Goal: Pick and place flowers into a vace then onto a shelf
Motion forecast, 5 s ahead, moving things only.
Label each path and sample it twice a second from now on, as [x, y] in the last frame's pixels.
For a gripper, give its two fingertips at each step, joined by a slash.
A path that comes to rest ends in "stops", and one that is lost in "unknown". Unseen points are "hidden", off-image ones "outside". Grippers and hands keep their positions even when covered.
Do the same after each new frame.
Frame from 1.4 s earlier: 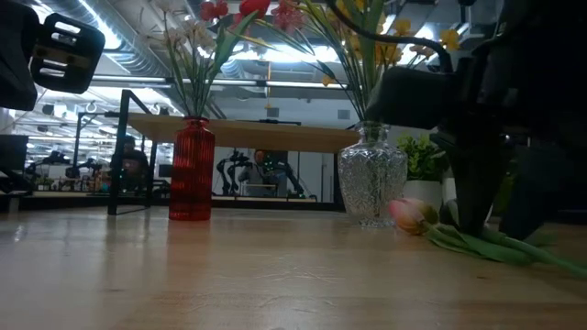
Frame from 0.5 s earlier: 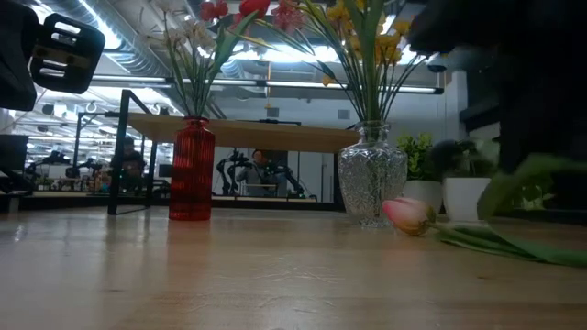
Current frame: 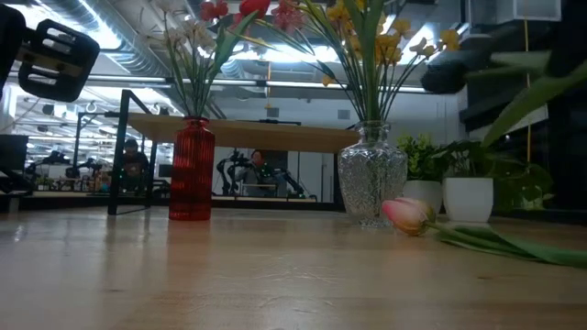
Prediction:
dark purple tulip: [509, 84] [441, 76] [372, 68] [304, 60] [282, 60] [272, 60] [269, 59] [264, 58] [244, 56] [183, 48] [143, 42]
robot's right gripper: [557, 73]/[557, 73] outside outside outside outside outside outside outside outside outside outside

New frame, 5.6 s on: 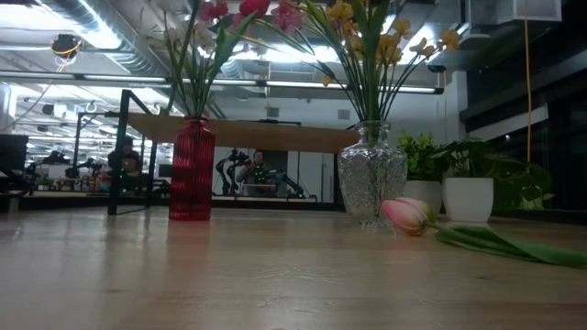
dark purple tulip: [184, 48] [181, 52] [185, 50] [191, 47] [194, 44] [196, 45] [196, 49] [196, 55] [192, 64] [190, 69] [189, 69]
robot's left gripper: outside outside [190, 11]/[190, 11] outside outside outside outside [205, 12]/[205, 12] [199, 42]/[200, 42] [193, 40]/[203, 37] [162, 9]/[172, 0]

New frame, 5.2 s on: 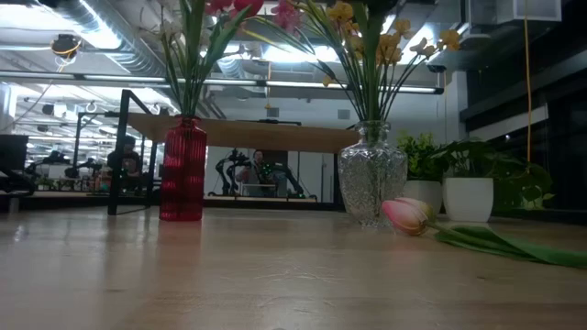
pink tulip: [479, 237] [479, 237] [479, 237] [479, 237] [479, 237] [479, 237] [479, 237] [479, 237] [467, 219] [434, 117] [438, 39]
robot's right gripper: outside outside outside [550, 105]/[549, 107] [510, 115]/[510, 126] [506, 188]/[511, 191] [489, 224]/[500, 220] [478, 262]/[491, 253] [499, 240]/[500, 239] [442, 126]/[442, 126] [406, 33]/[406, 33]

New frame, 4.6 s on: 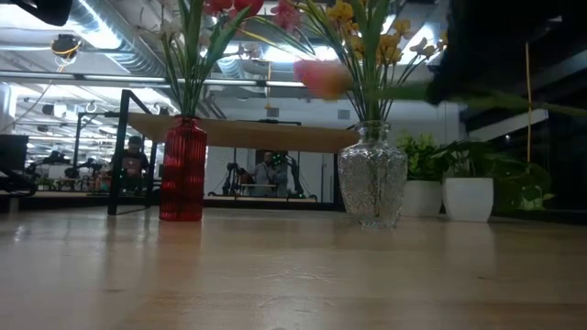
pink tulip: [427, 93] [440, 26] [466, 50] [459, 51] [413, 39] [388, 46] [374, 54] [370, 66] [370, 73] stops
robot's right gripper: [430, 101]/[430, 101] [407, 17]/[407, 17] outside outside outside outside outside outside [355, 23]/[356, 24] [381, 12]/[387, 19] [411, 1]/[418, 10]

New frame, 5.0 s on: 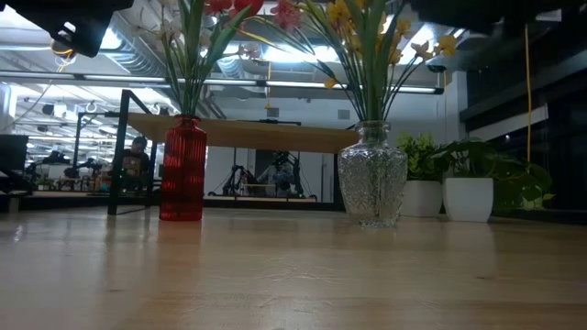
robot's left gripper: outside outside outside outside outside outside [148, 9]/[148, 8] [179, 28]/[178, 28] stops
robot's right gripper: [411, 1]/[418, 10] outside outside [408, 51]/[410, 61] [386, 86]/[393, 94] [399, 89]/[405, 94] [426, 110]/[435, 108] [454, 90]/[452, 99] [462, 52]/[450, 71] [462, 51]/[451, 73] [478, 41]/[450, 76]

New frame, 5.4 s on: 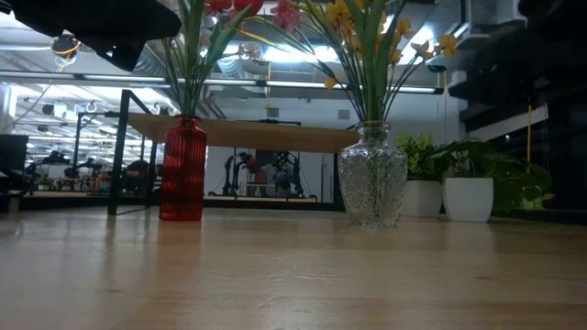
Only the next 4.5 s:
pink tulip: [374, 73] [374, 73] [374, 73] [374, 73] [373, 73] [365, 73] [360, 73] [368, 64] [381, 50] [394, 37]
clear glass vase with flowers: [372, 174] [372, 174] [372, 174] [372, 174] [372, 174] [371, 174] [372, 174] [378, 158] [388, 132] [398, 106]
robot's left gripper: [175, 27]/[175, 26] [178, 29]/[177, 28] [178, 29]/[177, 28] [176, 35]/[175, 35] [175, 35]/[175, 35] [174, 39]/[173, 39] [174, 40]/[173, 39] [173, 42]/[173, 41] [170, 40]/[169, 40] [167, 39]/[167, 39]
robot's right gripper: [476, 47]/[451, 83] [418, 113]/[418, 127] [372, 127]/[386, 135] [358, 131]/[375, 139] [354, 130]/[368, 137] [357, 133]/[367, 138] [358, 133]/[366, 137] [359, 116]/[365, 121] [368, 76]/[373, 84] [387, 63]/[393, 70]

